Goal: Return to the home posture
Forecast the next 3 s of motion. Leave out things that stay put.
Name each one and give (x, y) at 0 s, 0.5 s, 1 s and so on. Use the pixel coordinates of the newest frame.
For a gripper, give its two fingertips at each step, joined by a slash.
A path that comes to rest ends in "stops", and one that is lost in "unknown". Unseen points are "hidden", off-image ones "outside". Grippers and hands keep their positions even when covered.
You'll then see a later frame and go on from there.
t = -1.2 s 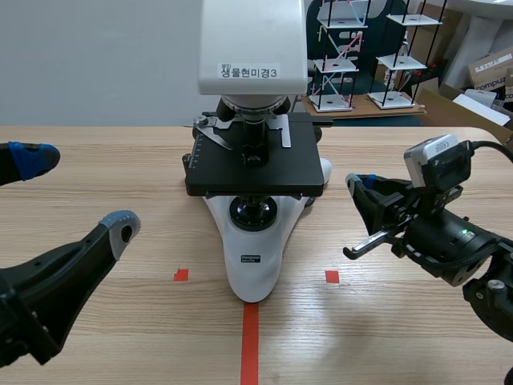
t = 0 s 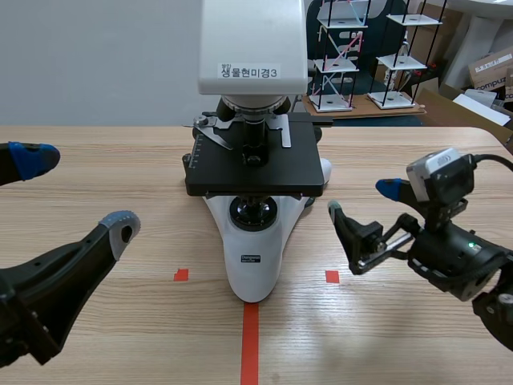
right gripper: (378, 186)/(333, 205) (435, 198)/(368, 242) (479, 196)/(399, 252) (483, 189)/(400, 249) stops

